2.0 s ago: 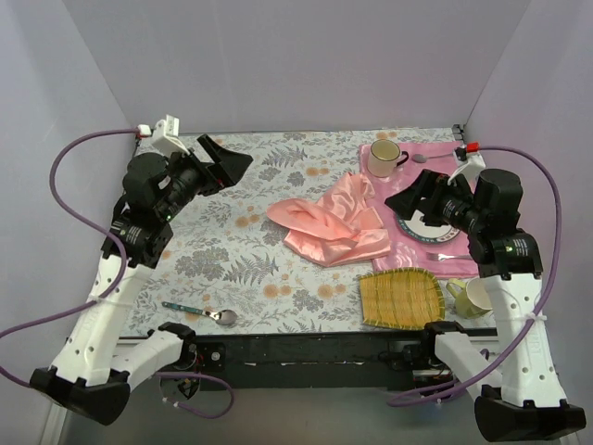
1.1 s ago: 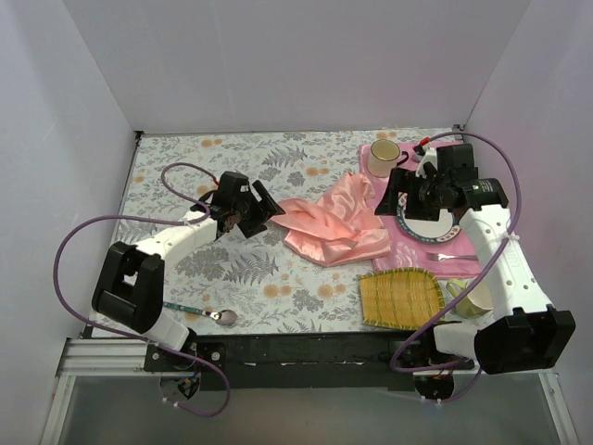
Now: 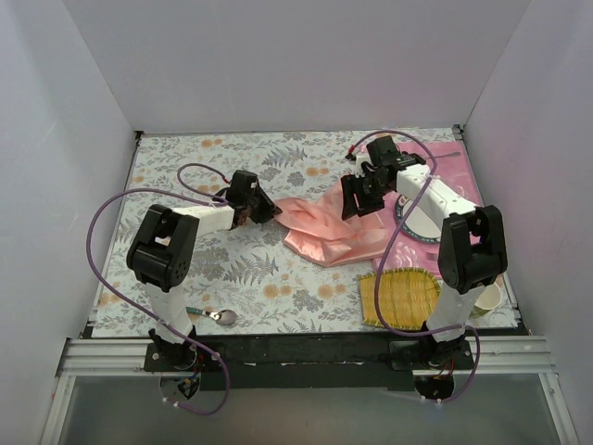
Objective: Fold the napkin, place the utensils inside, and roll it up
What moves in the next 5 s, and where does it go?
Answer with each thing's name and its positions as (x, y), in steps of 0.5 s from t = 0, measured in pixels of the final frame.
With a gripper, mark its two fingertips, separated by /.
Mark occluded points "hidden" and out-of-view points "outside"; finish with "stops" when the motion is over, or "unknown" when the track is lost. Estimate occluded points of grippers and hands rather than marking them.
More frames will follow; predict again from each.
salmon pink satin napkin: (332, 222) (332, 222) (331, 222) (327, 213) (311, 203) (301, 214) (293, 232) (285, 249) (274, 245) stops
robot's left gripper: (278, 213)/(281, 210) (271, 212)/(273, 210) (270, 215)/(272, 214) (266, 209)/(267, 208) (242, 179)/(244, 178) (222, 162)/(223, 162) (201, 184)/(202, 184) (206, 179)/(208, 177) (183, 172)/(198, 162) (219, 196)/(226, 192) (217, 242)/(230, 236)
robot's right gripper: (343, 218)/(358, 215) (354, 207)/(376, 210) (351, 224)/(363, 228) (356, 208)/(356, 208) (366, 171)/(366, 171) (381, 143)/(381, 143) (392, 161)/(392, 161) (336, 151)/(336, 151) (327, 158)/(344, 158) (319, 197)/(334, 194) (323, 245)/(339, 239)

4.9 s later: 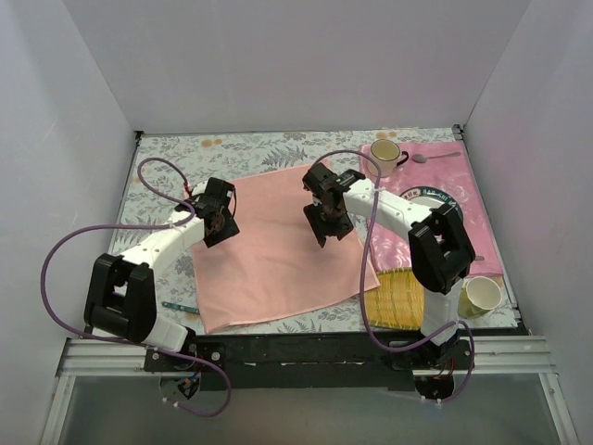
salmon pink satin napkin: (274, 245) (274, 244) (275, 242) (276, 224) (276, 220) stops
spoon with teal handle: (201, 312) (201, 312) (201, 312) (196, 301) stops
robot's left gripper: (218, 240)/(230, 234) (217, 245)/(230, 239) (218, 228)/(230, 222) (226, 201)/(237, 195) (223, 200)/(238, 192) (203, 215)/(215, 206) (209, 258)/(216, 252) (200, 281)/(208, 274) (193, 274)/(203, 264) (214, 267)/(216, 264) (219, 278)/(222, 274)
robot's right gripper: (323, 244)/(338, 238) (318, 243)/(335, 236) (320, 229)/(337, 224) (322, 210)/(339, 205) (325, 190)/(343, 185) (319, 223)/(334, 218) (341, 253)/(350, 250) (347, 258)/(357, 255) (344, 257)/(360, 251) (305, 245)/(321, 238) (301, 246)/(317, 239)

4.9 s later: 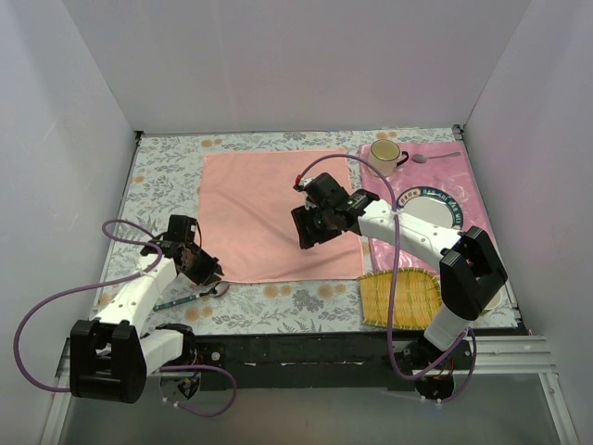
robot's left gripper: (219, 278)/(222, 274) (219, 288)/(223, 283) (220, 292)/(225, 286) (230, 272)/(233, 267) (226, 294)/(230, 289) (229, 271)/(233, 266) (224, 262)/(228, 258) (219, 260)/(223, 255) (212, 271)/(216, 267) (224, 222)/(228, 217) (226, 228)/(230, 223)
robot's right gripper: (302, 246)/(317, 239) (302, 251)/(317, 244) (302, 256)/(317, 250) (306, 260)/(321, 253) (306, 260)/(321, 254) (310, 262)/(325, 255) (325, 261)/(337, 256) (337, 273)/(348, 269) (334, 265)/(347, 260) (321, 218)/(334, 215) (326, 191)/(328, 191)

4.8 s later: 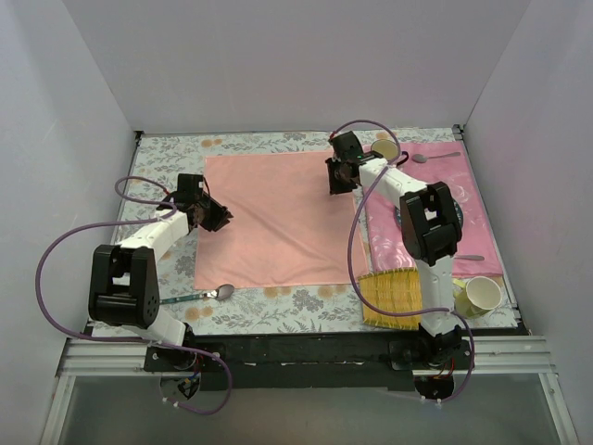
robot's left gripper: (227, 220)/(231, 216) (226, 234)/(231, 228) (224, 227)/(229, 220) (196, 231)/(205, 216) (153, 240)/(164, 211) (147, 243)/(157, 215) (149, 244)/(161, 216) (150, 243)/(163, 216) (148, 243)/(160, 215) (148, 244)/(160, 217) (151, 247)/(162, 218)
robot's right gripper: (331, 193)/(334, 193) (324, 187)/(326, 187) (324, 178)/(327, 177) (291, 200)/(307, 194) (218, 274)/(229, 261) (199, 283)/(206, 273) (193, 284)/(200, 274) (195, 292)/(201, 281) (195, 287)/(197, 284) (197, 283)/(197, 283) (202, 262)/(202, 262)

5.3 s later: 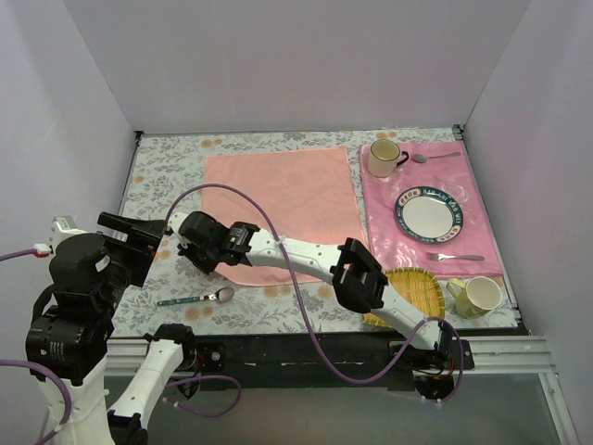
salmon pink satin napkin: (281, 217) (281, 218) (281, 218) (281, 218) (281, 218) (280, 219) (281, 216) (287, 211) (295, 205) (301, 201) (305, 197)
robot's left gripper: (152, 247)/(162, 219) (151, 248)/(161, 220) (153, 249)/(164, 221) (154, 247)/(165, 218) (153, 247)/(164, 218) (154, 249)/(165, 220) (154, 250)/(165, 220) (160, 247)/(171, 219) (176, 228)/(189, 200) (183, 219)/(197, 193) (192, 221)/(206, 195)
robot's right gripper: (198, 266)/(198, 266) (200, 284)/(203, 279) (201, 288)/(206, 277) (196, 288)/(202, 277) (195, 288)/(197, 283) (195, 287)/(195, 287) (209, 277)/(209, 277) (237, 222)/(237, 222) (275, 188)/(275, 188) (303, 164)/(303, 164) (315, 155)/(315, 155)

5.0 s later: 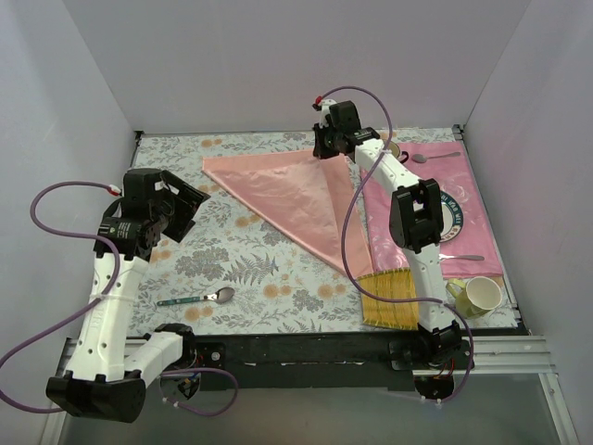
robot's left gripper: (192, 220)/(207, 195) (195, 218)/(209, 193) (196, 217)/(211, 193) (199, 218)/(213, 193) (200, 216)/(214, 192) (200, 216)/(215, 192) (201, 216)/(215, 192) (202, 216)/(216, 192) (213, 188)/(222, 166) (224, 164)/(228, 156) (212, 160)/(214, 156)
robot's right gripper: (315, 153)/(315, 153) (322, 142)/(322, 142) (326, 141)/(326, 141) (330, 138)/(330, 138) (334, 142)/(334, 142) (334, 142)/(334, 142) (337, 142)/(337, 142) (338, 142)/(340, 142) (337, 132)/(348, 133) (331, 187)/(338, 189) (333, 214)/(337, 215)

